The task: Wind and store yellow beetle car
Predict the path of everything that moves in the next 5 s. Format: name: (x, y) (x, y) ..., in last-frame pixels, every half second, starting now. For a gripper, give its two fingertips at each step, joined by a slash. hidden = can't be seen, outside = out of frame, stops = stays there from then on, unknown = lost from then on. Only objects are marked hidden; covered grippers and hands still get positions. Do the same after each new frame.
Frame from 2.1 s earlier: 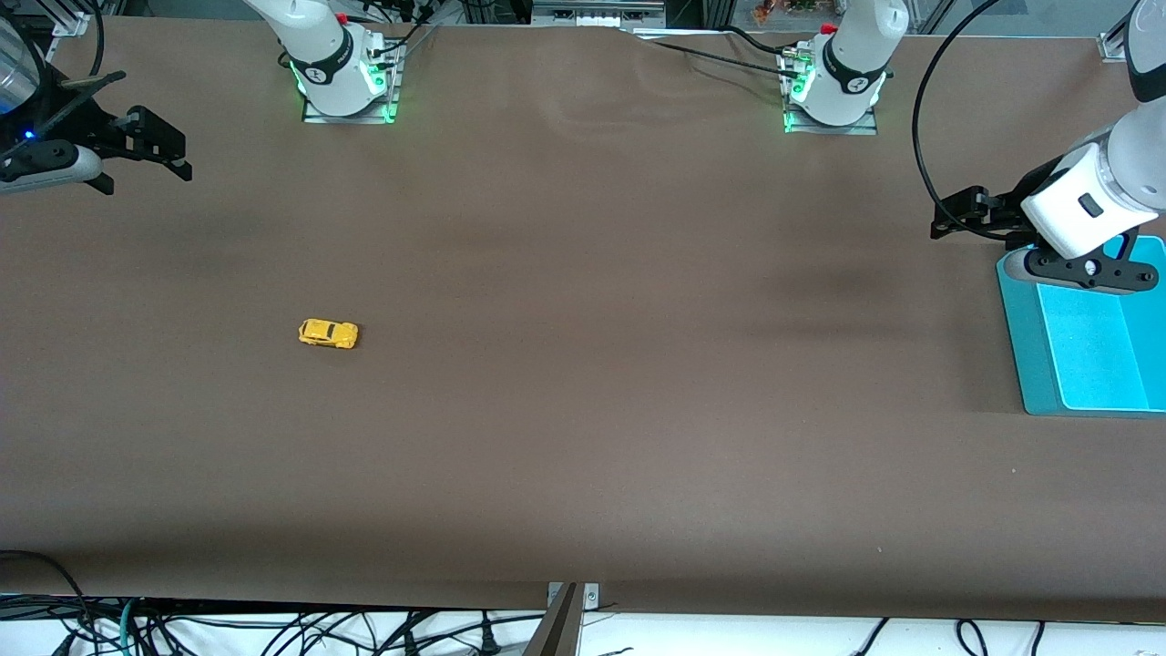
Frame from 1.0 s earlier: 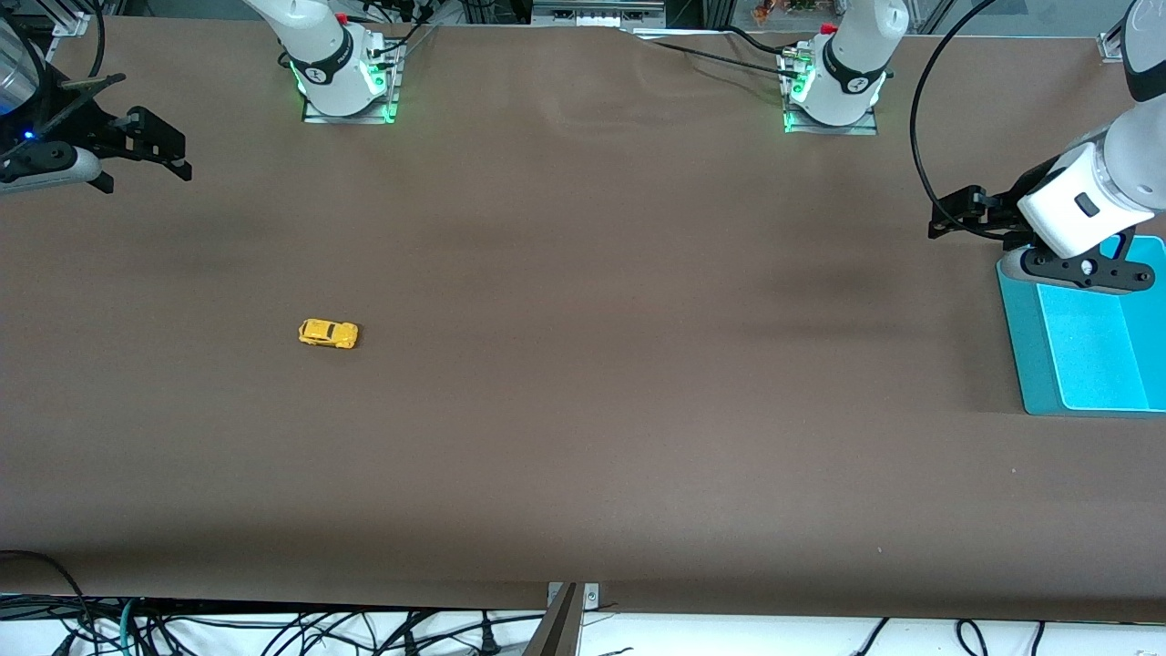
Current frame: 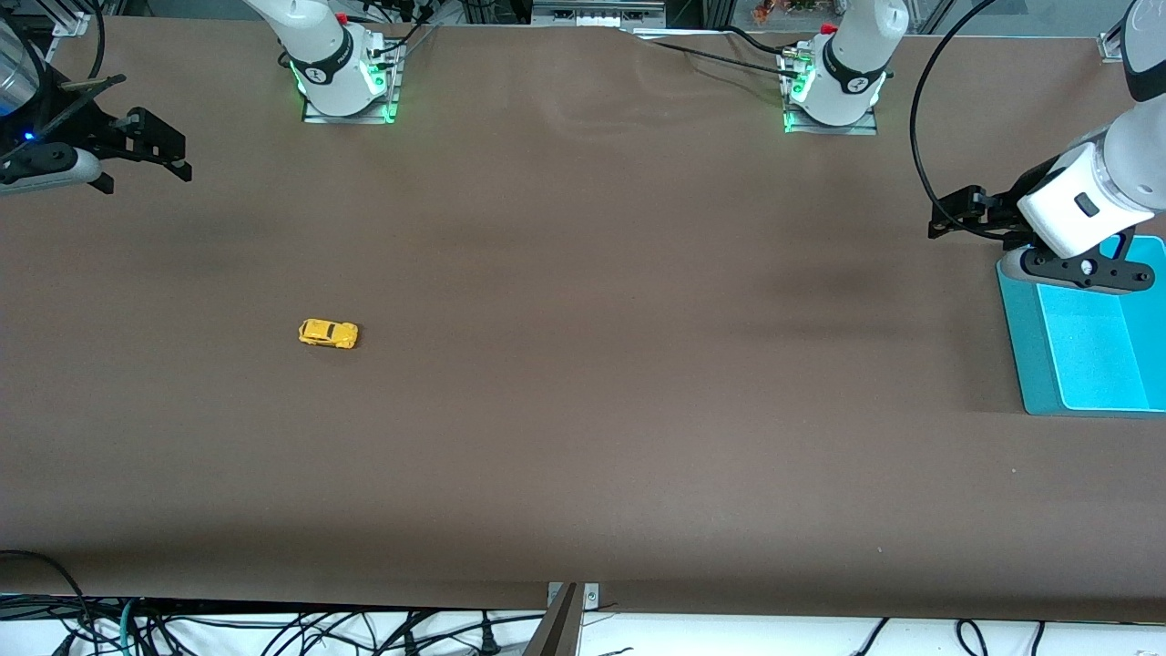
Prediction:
robot's right gripper: (114, 187)/(185, 175) (114, 187)/(186, 175) (114, 187)/(186, 175) (114, 187)/(186, 175) (130, 202)/(199, 191) (187, 245)/(247, 235) (229, 270)/(284, 260) (245, 297)/(296, 274) (274, 324)/(304, 282) (301, 346)/(318, 302) (316, 345)/(327, 311)

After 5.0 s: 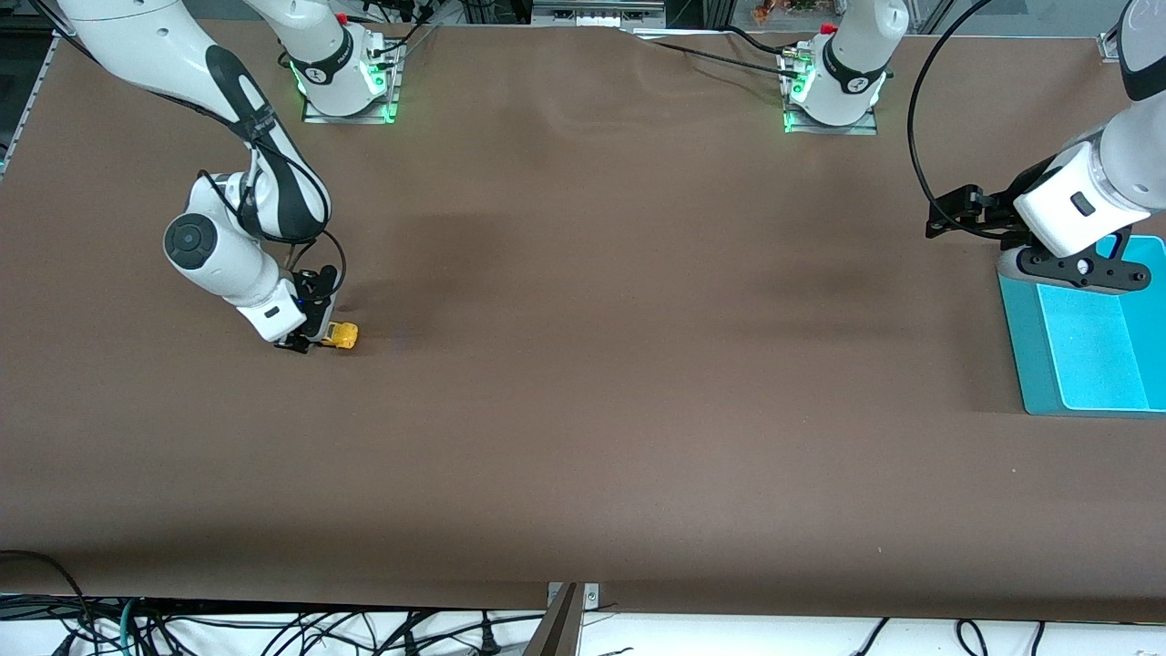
yellow toy beetle car: (328, 333) (349, 329) (372, 321) (368, 324) (314, 326) (260, 324) (244, 322) (295, 321) (510, 329) (819, 342) (984, 344)
robot's left gripper: (932, 229)/(1001, 240) (932, 229)/(1001, 240) (931, 226)/(999, 238) (925, 221)/(989, 246) (923, 218)/(974, 263) (920, 226)/(955, 282) (926, 230)/(951, 289) (922, 235)/(940, 296) (915, 248)/(928, 307) (918, 274)/(931, 332) (942, 288)/(953, 340)
robot's right gripper: (315, 345)/(327, 310) (342, 340)/(347, 319) (365, 333)/(367, 311) (360, 336)/(362, 315) (307, 338)/(310, 317) (227, 334)/(231, 313) (228, 334)/(232, 313) (240, 350)/(244, 306) (218, 366)/(221, 316) (160, 360)/(180, 305) (127, 336)/(166, 283)

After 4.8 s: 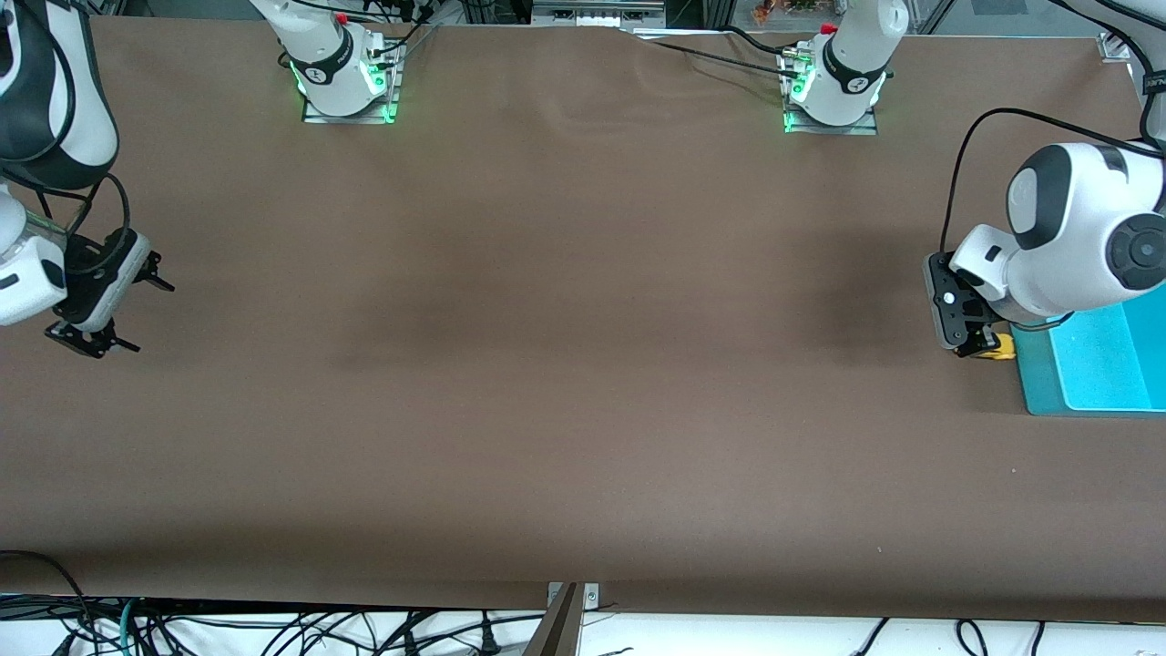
yellow toy beetle car: (989, 344) (973, 343) (971, 341) (971, 341) (971, 341) (969, 339) (969, 339) (1016, 315) (1113, 286) (1104, 291) (1083, 316)
robot's left gripper: (935, 283)/(947, 337) (953, 293)/(965, 342) (976, 301)/(988, 346) (971, 316)/(982, 360) (976, 312)/(988, 355) (974, 325)/(980, 354) (976, 331)/(980, 352) (1025, 307)/(1028, 331) (1125, 274)/(1129, 298) (1107, 282)/(1112, 305) (1082, 307)/(1086, 329)
robot's right gripper: (136, 348)/(167, 292) (107, 308)/(165, 265) (117, 255)/(189, 241) (116, 241)/(189, 232) (112, 237)/(185, 229) (86, 228)/(164, 220) stops

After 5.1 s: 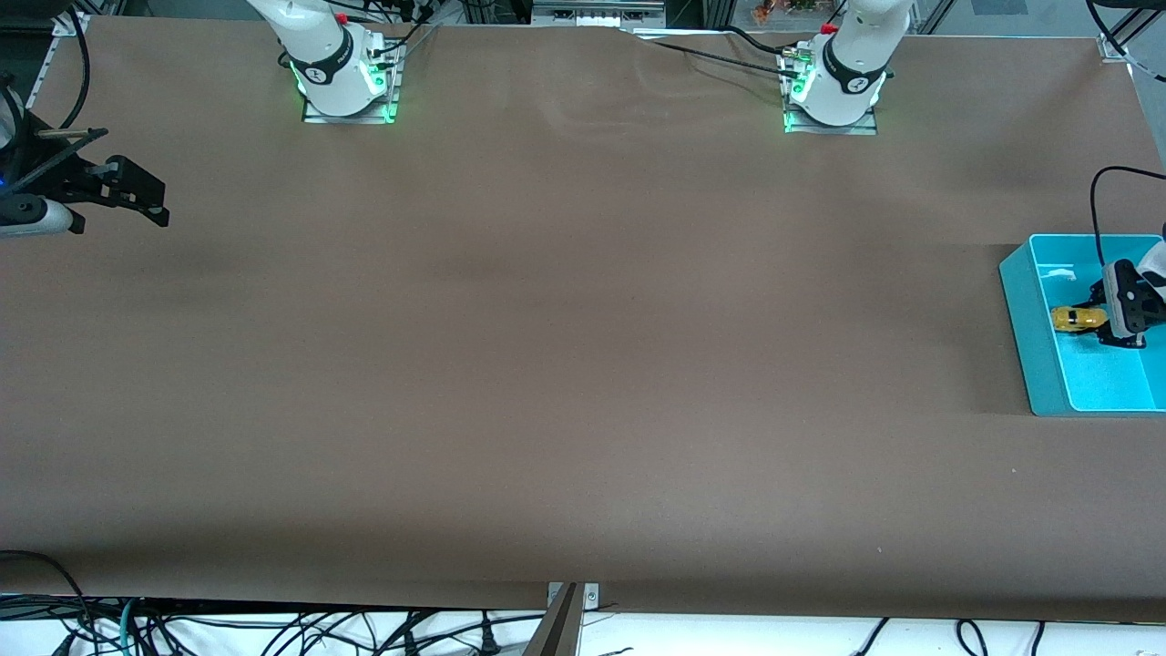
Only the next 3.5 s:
robot's left gripper: (1081, 309)/(1085, 331) (1072, 314)/(1077, 343) (1103, 307)/(1113, 354) (1112, 309)/(1131, 361) (1043, 310)/(1080, 364) (964, 301)/(1023, 342) (923, 249)/(992, 270) (941, 244)/(1010, 259)

